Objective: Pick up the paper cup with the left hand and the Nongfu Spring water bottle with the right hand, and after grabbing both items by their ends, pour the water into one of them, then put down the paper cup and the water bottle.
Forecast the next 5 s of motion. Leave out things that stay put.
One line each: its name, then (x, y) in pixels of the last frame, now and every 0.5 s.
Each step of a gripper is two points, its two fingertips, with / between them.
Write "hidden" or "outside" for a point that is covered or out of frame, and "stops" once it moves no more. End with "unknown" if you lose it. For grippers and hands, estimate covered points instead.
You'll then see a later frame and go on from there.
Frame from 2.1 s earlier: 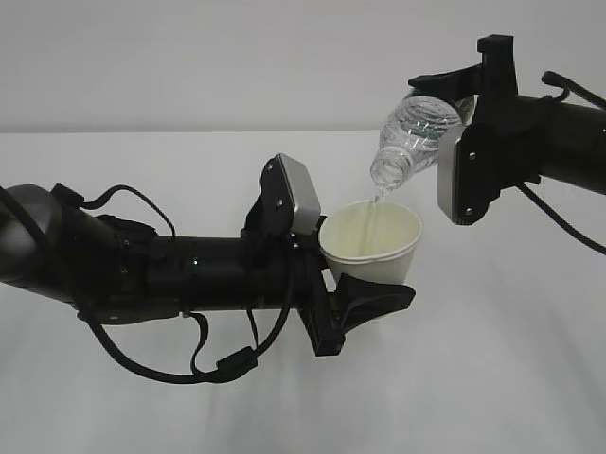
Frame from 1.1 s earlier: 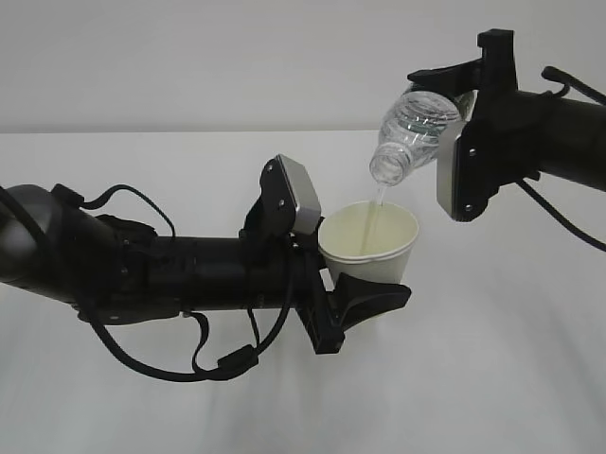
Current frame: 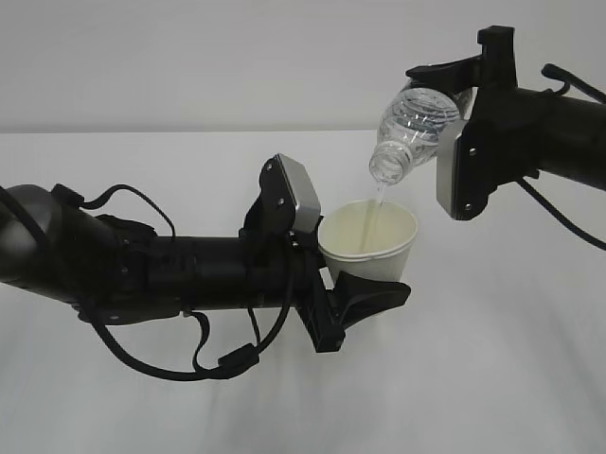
white paper cup: (367, 253) (367, 254) (367, 254) (367, 256) (366, 258) (366, 259) (365, 259) (366, 262) stops
robot's left gripper: (385, 255)/(405, 290) (384, 256)/(404, 291) (383, 256)/(404, 291) (383, 256)/(403, 291) (383, 257)/(403, 292) (380, 261)/(400, 295) (380, 261)/(400, 295) (380, 263)/(400, 298) (381, 267)/(401, 302) stops

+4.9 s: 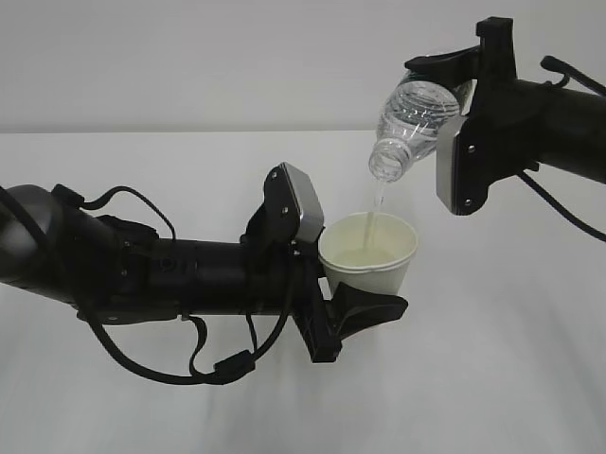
robot's right gripper: (413, 114)/(413, 69) (413, 114)/(413, 69) (413, 114)/(412, 69) (413, 115)/(412, 70) (413, 112)/(411, 67) (412, 112)/(411, 67) (411, 112)/(409, 68) (412, 112)/(409, 68) (411, 113)/(408, 70) (411, 115)/(408, 71) (411, 128)/(410, 83)

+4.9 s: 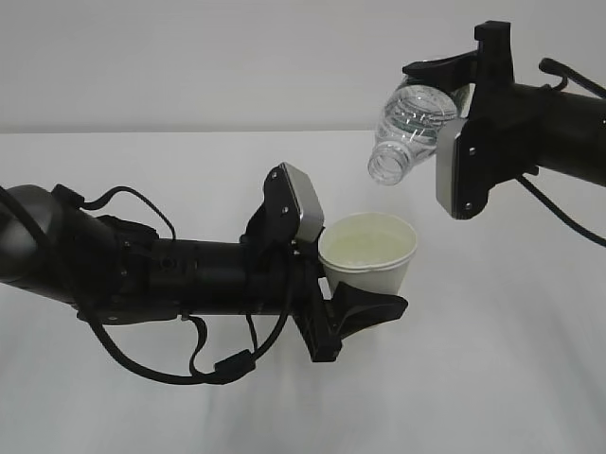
white paper cup: (367, 266) (367, 266) (367, 265) (366, 259) (361, 247) (335, 220) (280, 187) (225, 164) (174, 151) (130, 147) (105, 157)
clear water bottle with green label: (420, 119) (421, 111) (428, 91) (435, 74) (446, 59) (458, 49) (468, 47) (480, 50) (488, 59) (492, 66) (492, 70)
robot's left gripper: (383, 268)/(401, 304) (383, 268)/(401, 304) (382, 267)/(401, 303) (381, 263)/(401, 298) (376, 251)/(398, 281) (351, 224)/(376, 246) (292, 190)/(317, 204) (238, 171)/(263, 181) (189, 158)/(214, 165) (143, 157)/(169, 164) (113, 165)/(142, 172)
robot's right gripper: (410, 122)/(410, 77) (408, 120)/(415, 72) (408, 113)/(425, 65) (407, 110)/(430, 65) (415, 97)/(445, 58) (422, 88)/(456, 54) (430, 81)/(467, 51) (445, 90)/(483, 65) (453, 96)/(492, 75) (456, 105)/(494, 85) (457, 109)/(494, 90)

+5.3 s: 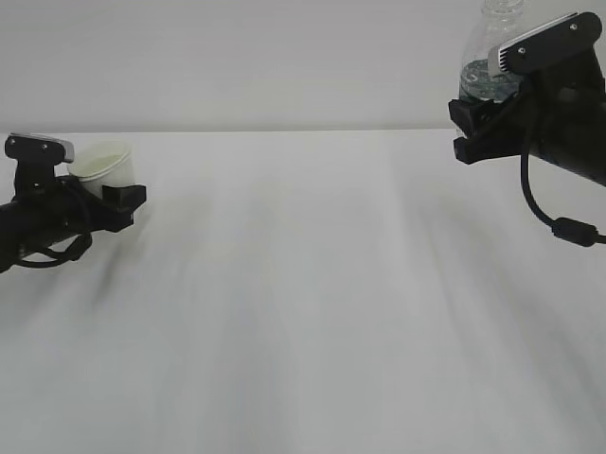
white paper cup: (104, 178) (103, 194) (104, 198) stops
clear water bottle with green label: (492, 72) (491, 73) (491, 73) (491, 73) (491, 73) (497, 70) (514, 80) (517, 106) (503, 142) (496, 157) (491, 169)
robot's left gripper: (115, 187)/(142, 191) (113, 200)/(141, 205) (113, 202)/(141, 206) (107, 200)/(145, 205) (95, 214)/(134, 218) (70, 223)/(112, 226) (65, 184)/(110, 191) (111, 172)/(154, 183) (117, 173)/(159, 183) stops
robot's right gripper: (457, 111)/(494, 93) (457, 112)/(494, 93) (457, 112)/(494, 94) (457, 112)/(494, 94) (457, 113)/(494, 94) (460, 111)/(497, 94) (478, 114)/(518, 104) (486, 132)/(525, 126) (473, 173)/(510, 167) (462, 189)/(497, 185) (456, 200)/(490, 197)

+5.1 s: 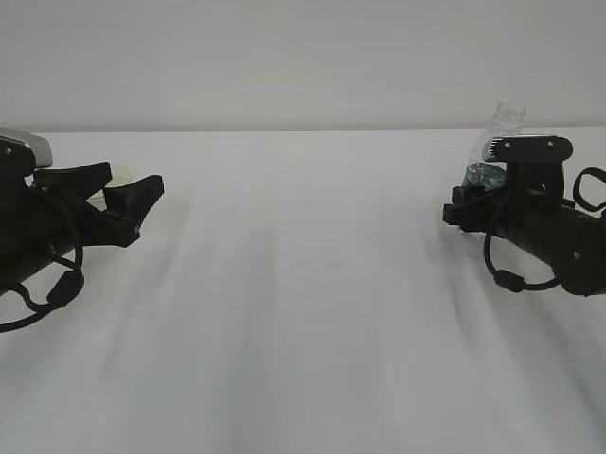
clear water bottle with green label: (490, 172) (490, 180) (484, 177) (477, 178) stops
robot's left gripper: (116, 172)/(158, 182) (117, 172)/(158, 182) (117, 172)/(159, 183) (119, 173)/(160, 184) (119, 173)/(160, 184) (118, 170)/(159, 181) (100, 154)/(143, 165) (53, 129)/(102, 136) outside/(40, 96) outside outside
robot's right gripper: (461, 199)/(494, 196) (461, 202)/(493, 200) (451, 197)/(483, 193) (445, 194)/(487, 189) (451, 188)/(496, 182) (463, 193)/(510, 187) (486, 189)/(538, 182) (504, 173)/(560, 166) (529, 147)/(589, 139) (559, 132)/outside (593, 136)/outside

